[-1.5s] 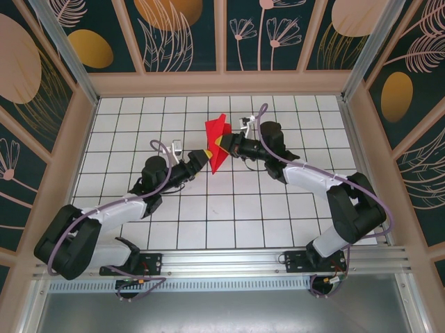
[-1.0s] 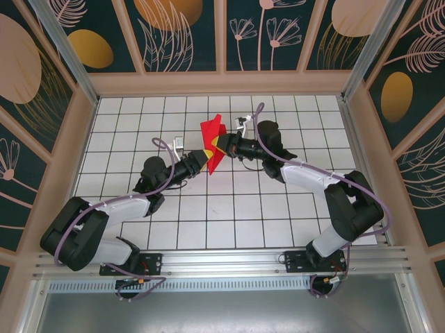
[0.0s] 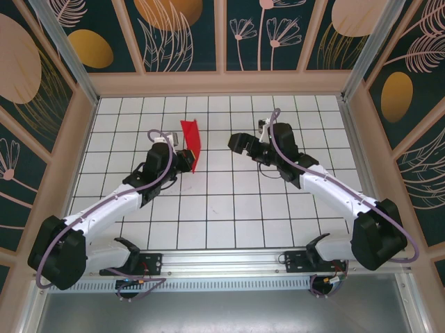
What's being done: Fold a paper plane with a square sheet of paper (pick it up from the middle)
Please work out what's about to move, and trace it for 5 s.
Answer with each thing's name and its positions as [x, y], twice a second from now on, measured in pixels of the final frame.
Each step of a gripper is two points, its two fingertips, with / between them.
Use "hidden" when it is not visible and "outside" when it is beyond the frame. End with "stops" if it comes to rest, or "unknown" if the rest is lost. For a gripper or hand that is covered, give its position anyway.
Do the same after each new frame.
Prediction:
red folded paper: [192, 142] [188, 153] [185, 164] [184, 169] [185, 169] [186, 169] [190, 169] [192, 169] [192, 169] [193, 168] [184, 162]
robot's left gripper: [192, 154]/[192, 154] [174, 170]/[175, 170] [185, 177]/[196, 178] [173, 167]/[196, 163] [149, 180]/[168, 168] [161, 178]/[173, 168] [171, 178]/[181, 170] [177, 176]/[183, 170] [181, 173]/[184, 170] [182, 169]/[182, 169] [175, 164]/[175, 164]
robot's right gripper: [230, 141]/[247, 148] [244, 144]/[263, 152] [247, 145]/[265, 154] [222, 156]/[233, 159] [180, 174]/[185, 174] [189, 173]/[193, 173] [195, 175]/[198, 175] [196, 174]/[199, 175] [197, 174]/[199, 174] [201, 170]/[211, 170] [199, 170]/[219, 163]

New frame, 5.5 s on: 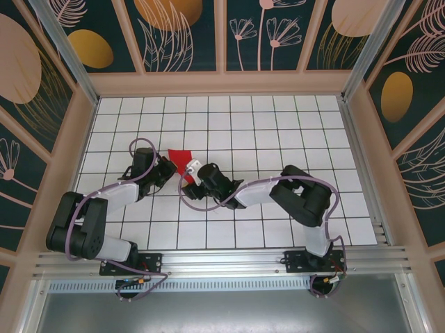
red folded paper: [182, 165] [182, 166] [182, 166] [181, 167] [181, 166] [188, 166] [194, 166] [198, 166] [202, 166] [206, 166] [207, 166]
robot's left gripper: [175, 167]/[175, 167] [175, 167]/[175, 167] [175, 168]/[175, 168] [175, 169]/[175, 169] [174, 170]/[177, 167] [168, 168]/[176, 159] [169, 169]/[177, 161] [179, 171]/[185, 166] [187, 167]/[192, 163] [192, 165]/[196, 162] [193, 164]/[197, 162]
robot's right gripper: [185, 185]/[196, 175] [182, 184]/[188, 176] [181, 180]/[187, 173] [181, 175]/[185, 171] [183, 172]/[183, 172] [187, 171]/[187, 171] [195, 168]/[196, 168] [202, 167]/[202, 167] [210, 169]/[210, 169] [210, 169]/[211, 169] [206, 169]/[210, 169]

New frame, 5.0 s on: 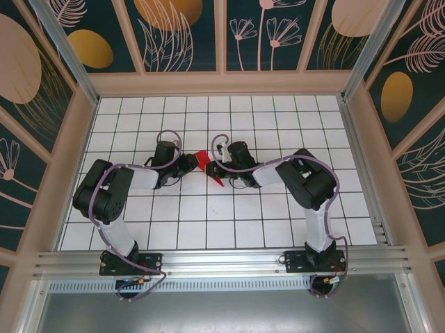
red folded paper: [207, 166] [207, 165] [203, 167] [200, 169] [199, 171] [198, 174] stops
robot's right gripper: [206, 169]/[210, 169] [202, 171]/[210, 169] [206, 171]/[207, 171] [203, 171]/[203, 171] [200, 174]/[200, 174] [200, 178]/[200, 179] stops

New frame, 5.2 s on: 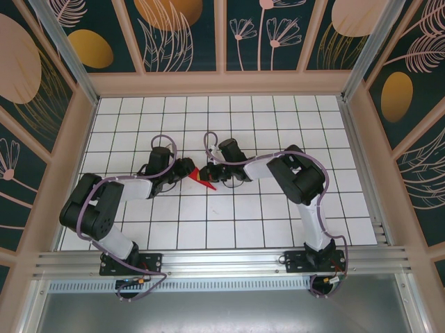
robot's right gripper: [199, 178]/[199, 178] [199, 177]/[200, 177] [200, 177]/[200, 177] [200, 177]/[200, 177] [199, 177]/[200, 177] [202, 176]/[204, 177] [206, 179]/[207, 179] [207, 178]/[210, 179] [207, 180]/[211, 180] stops

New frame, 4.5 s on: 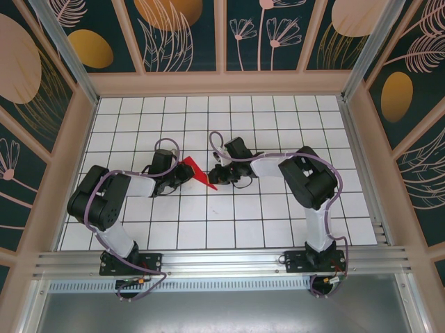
robot's right gripper: [209, 181]/[210, 182] [209, 181]/[211, 182] [211, 183]/[213, 183] [214, 184]/[216, 184] [218, 187]/[219, 187] [218, 183]/[223, 182] [214, 185]/[218, 183] [217, 183]/[219, 183] [218, 183]/[219, 183] [206, 174]/[208, 174] [199, 178]/[201, 177]

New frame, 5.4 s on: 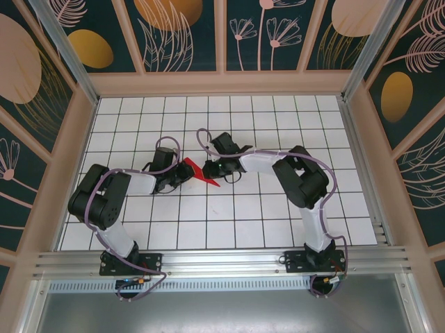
robot's left gripper: [192, 173]/[193, 173] [192, 173]/[193, 173] [192, 173]/[193, 173] [192, 173]/[193, 173] [192, 173]/[194, 172] [193, 167]/[195, 166] [199, 172]/[200, 172] stops

